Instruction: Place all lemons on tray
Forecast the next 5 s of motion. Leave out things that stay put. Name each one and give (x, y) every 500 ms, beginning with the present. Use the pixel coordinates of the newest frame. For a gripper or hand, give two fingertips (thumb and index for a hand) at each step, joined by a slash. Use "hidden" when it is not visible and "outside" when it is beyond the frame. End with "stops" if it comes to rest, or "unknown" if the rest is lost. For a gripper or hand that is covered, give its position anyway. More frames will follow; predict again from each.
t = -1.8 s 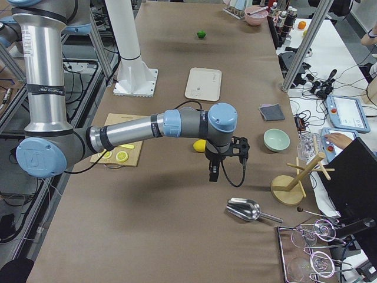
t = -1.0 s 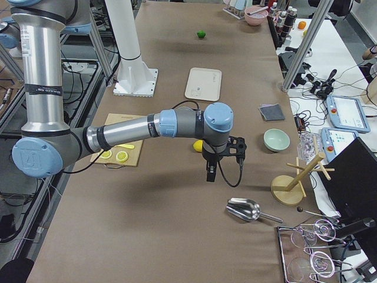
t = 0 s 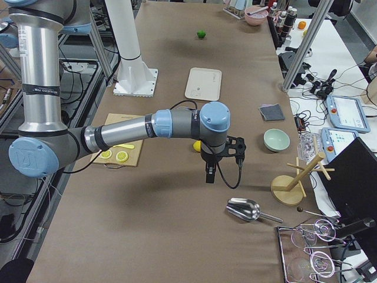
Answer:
yellow lemon: (201, 146) hidden hidden hidden (201, 146) (201, 146) (202, 146) (203, 145) (204, 144) (204, 143) (206, 119)
green lime: (201, 34) (201, 34) (201, 34) (201, 34) (201, 34) (201, 34) (201, 34) (202, 35) (207, 36) (212, 38) hidden
robot's left gripper: (203, 4)/(204, 9) (204, 19)/(205, 25) (204, 24)/(205, 29) (204, 26)/(204, 31) (201, 29)/(201, 34) (199, 31)/(199, 36) (198, 33)/(198, 36) (199, 33)/(200, 36) (207, 34)/(209, 37) (207, 40)/(209, 44) (201, 56)/(203, 60)
robot's right gripper: (210, 162)/(208, 183) (206, 169)/(203, 190) (207, 170)/(204, 192) (210, 158)/(209, 178) (212, 134)/(210, 150) (204, 130)/(202, 144) (199, 135)/(198, 149) (199, 139)/(198, 152) (199, 140)/(198, 153) (203, 136)/(202, 145) (210, 106)/(210, 115)

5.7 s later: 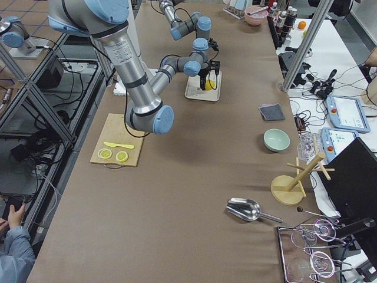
hand on the left: (12, 206)/(24, 203) (13, 206)/(24, 204) (9, 210)/(17, 207) (5, 213)/(10, 210) (1, 217)/(2, 213) (4, 216)/(6, 212) (8, 215)/(11, 211) (11, 213)/(15, 209) (8, 215)/(11, 211) (4, 217)/(6, 212) (1, 219)/(1, 213)
robot's left gripper: (198, 68)/(200, 72) (200, 62)/(204, 68) (206, 43)/(209, 49) (206, 20)/(206, 26) (202, 6)/(202, 11) outside outside stops
robot's right gripper: (204, 83)/(204, 90) (201, 84)/(201, 91) (212, 85)/(210, 95) (228, 109)/(227, 122) (222, 146)/(223, 162) (210, 176)/(210, 196) (202, 192)/(200, 213) stops

